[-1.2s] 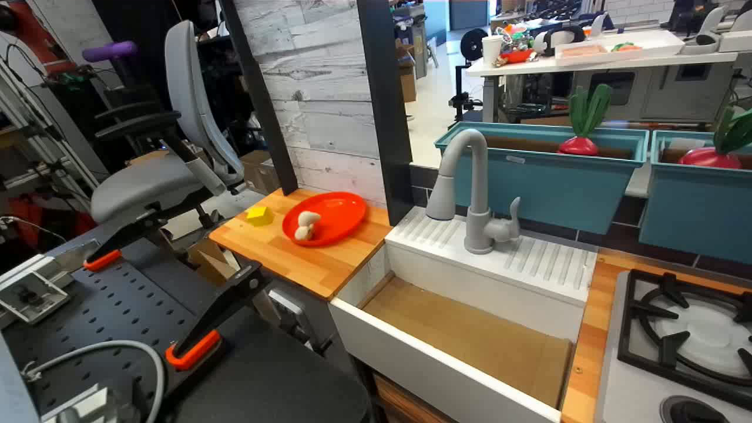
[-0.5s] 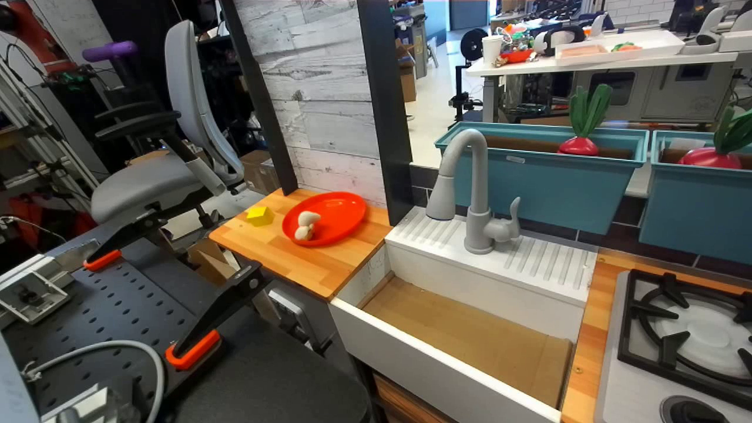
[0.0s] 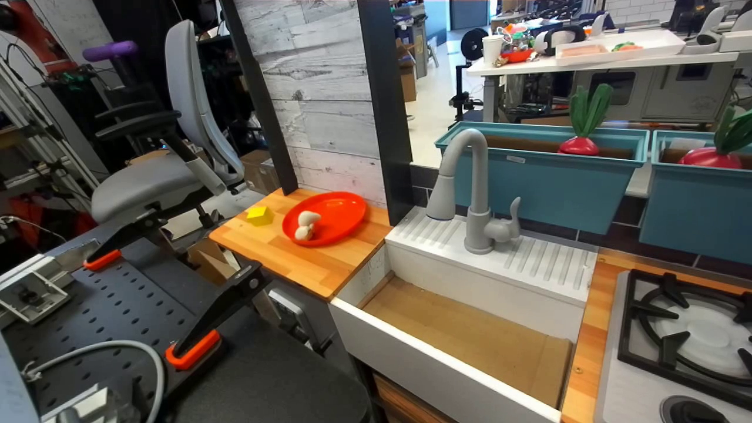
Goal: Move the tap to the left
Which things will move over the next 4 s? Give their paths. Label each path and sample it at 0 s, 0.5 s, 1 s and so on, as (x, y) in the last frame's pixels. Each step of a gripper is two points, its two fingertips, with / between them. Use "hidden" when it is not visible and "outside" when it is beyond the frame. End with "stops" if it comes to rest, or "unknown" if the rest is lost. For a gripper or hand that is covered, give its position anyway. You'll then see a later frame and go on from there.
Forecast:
gripper: outside (404, 91)/(353, 77) (468, 169)/(415, 145) (471, 194)/(421, 169) (444, 196)/(420, 183) (444, 196)/(428, 187) (413, 179)/(402, 169) (389, 148)/(382, 137) (401, 153)/(384, 128)

